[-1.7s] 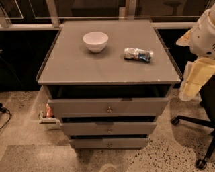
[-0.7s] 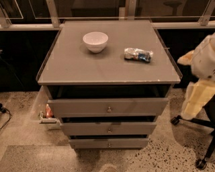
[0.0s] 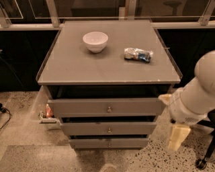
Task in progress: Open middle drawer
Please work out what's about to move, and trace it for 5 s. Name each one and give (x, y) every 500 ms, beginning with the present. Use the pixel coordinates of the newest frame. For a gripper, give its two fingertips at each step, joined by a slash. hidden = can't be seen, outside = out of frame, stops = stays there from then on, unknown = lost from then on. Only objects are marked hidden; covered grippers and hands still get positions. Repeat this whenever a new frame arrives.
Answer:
robot gripper: (159, 97)/(172, 149) (155, 105)/(168, 156) (152, 113)/(164, 163) (146, 123)/(158, 169) (137, 131)/(148, 171) (134, 129)/(143, 171) (132, 125)/(140, 165) (131, 121)/(137, 158) (130, 120)/(135, 155) (129, 117)/(133, 151) (129, 115)/(133, 148)

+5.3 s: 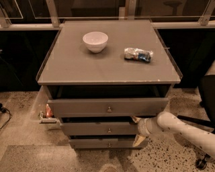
gray wooden drawer with metal knob: (109, 126) (109, 126) (109, 126) (109, 127) (109, 131) (109, 133) (109, 131) stops
robot gripper: (130, 115)/(133, 146) (128, 116)/(133, 148) (128, 117)/(132, 147) (127, 120)/(130, 144) (126, 128)/(128, 142) (125, 133)/(128, 142) (125, 129)/(130, 146) (131, 125)/(138, 156) (132, 124)/(141, 159) (133, 125)/(139, 157) (132, 126)/(134, 150)

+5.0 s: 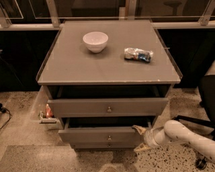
gray wooden drawer with metal knob: (109, 130) (109, 132) (109, 135) (109, 136) (109, 135) (109, 136) (109, 138) (109, 138) (109, 138) (108, 139) (108, 140)
robot gripper: (132, 126)/(134, 150) (132, 130)/(135, 152) (132, 134)/(135, 153) (132, 135)/(136, 155) (133, 128)/(136, 156) (133, 135)/(134, 151) (134, 140)/(135, 152) (134, 139)/(135, 151) (134, 140)/(135, 151) (134, 141)/(135, 153) (136, 144)/(137, 156)

